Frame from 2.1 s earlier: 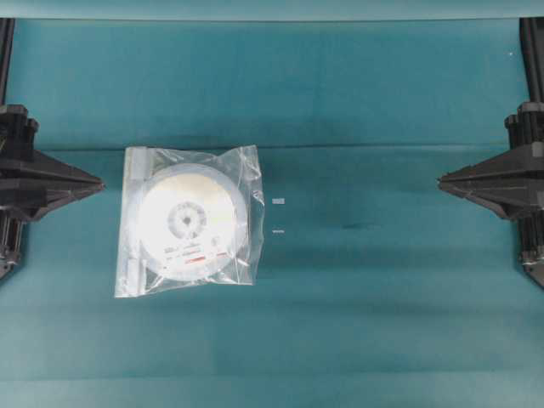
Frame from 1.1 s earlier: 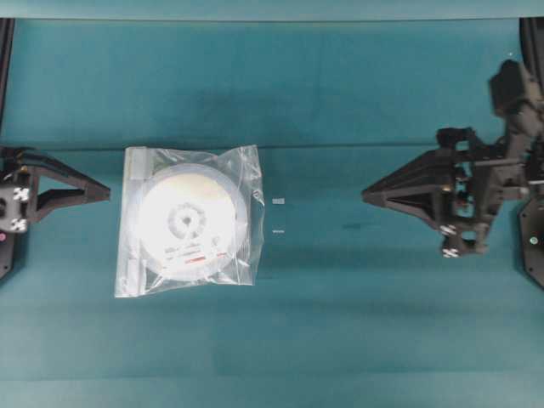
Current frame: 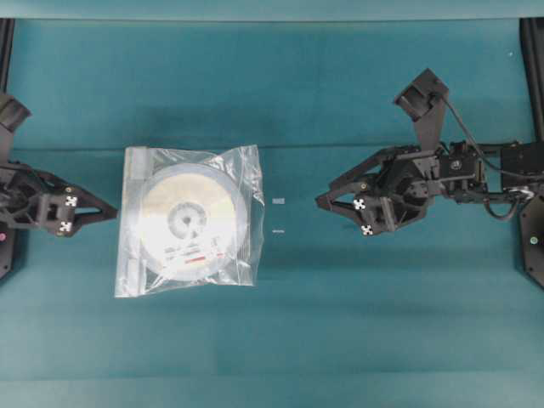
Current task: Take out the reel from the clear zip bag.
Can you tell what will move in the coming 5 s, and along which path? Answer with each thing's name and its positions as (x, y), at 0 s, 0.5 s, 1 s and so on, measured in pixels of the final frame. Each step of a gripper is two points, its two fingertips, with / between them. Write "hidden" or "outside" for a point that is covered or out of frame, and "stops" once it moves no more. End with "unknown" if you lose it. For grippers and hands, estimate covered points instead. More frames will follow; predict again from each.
robot's left gripper: (120, 207)/(136, 218) (139, 207)/(157, 213) (143, 213)/(163, 217) (154, 211)/(174, 215) (160, 212)/(168, 214) (162, 213)/(164, 213) stops
robot's right gripper: (317, 203)/(338, 180) (315, 203)/(336, 180) (315, 203)/(336, 180) (314, 203)/(336, 180) (315, 203)/(336, 180) (309, 213)/(335, 197) (271, 216)/(301, 202) (246, 214)/(278, 200) (229, 213)/(262, 200) (231, 218)/(265, 207) (226, 217)/(259, 208)

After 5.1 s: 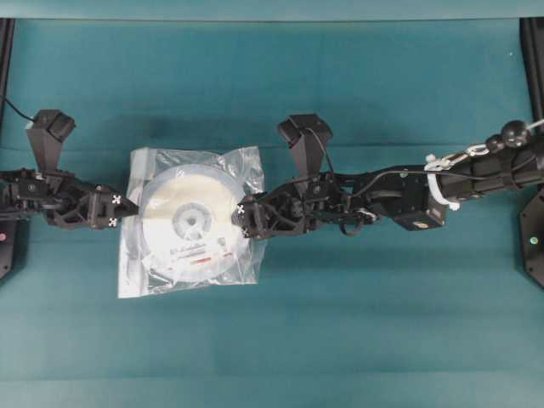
white component reel: (192, 223) (193, 223) (195, 223) (201, 223) (224, 222) (257, 222) (284, 225) (306, 227) (320, 225) (328, 224) (331, 224)
robot's right gripper: (226, 217)/(256, 209) (243, 215)/(250, 213) (245, 212)/(250, 211) (249, 209)/(254, 208) (274, 208)/(279, 207) (312, 210)/(316, 209) (343, 214)/(347, 213) (361, 212)/(366, 211) (375, 208)/(380, 207) (386, 207)/(390, 206) (389, 209)/(394, 208)

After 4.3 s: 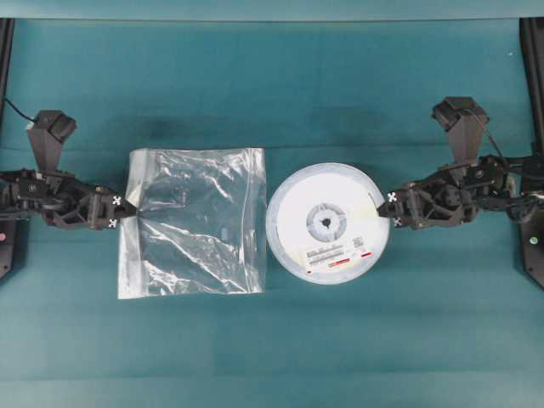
robot's left gripper: (162, 214)/(162, 214) (162, 214)/(163, 214) (162, 214)/(163, 214) (164, 213)/(165, 213) (164, 213)/(165, 214) (162, 214)/(163, 215) (148, 208)/(170, 218) (143, 194)/(161, 218) (116, 172)/(124, 214) (97, 165)/(101, 215) (97, 164)/(100, 214)
robot's right gripper: (384, 207)/(388, 206) (389, 209)/(394, 208) (390, 209)/(395, 208) (390, 212)/(397, 211) (372, 216)/(403, 209) (366, 214)/(396, 206) (363, 211)/(392, 203) (350, 200)/(373, 183) (350, 206)/(366, 175) (362, 211)/(370, 167) (379, 216)/(383, 167)

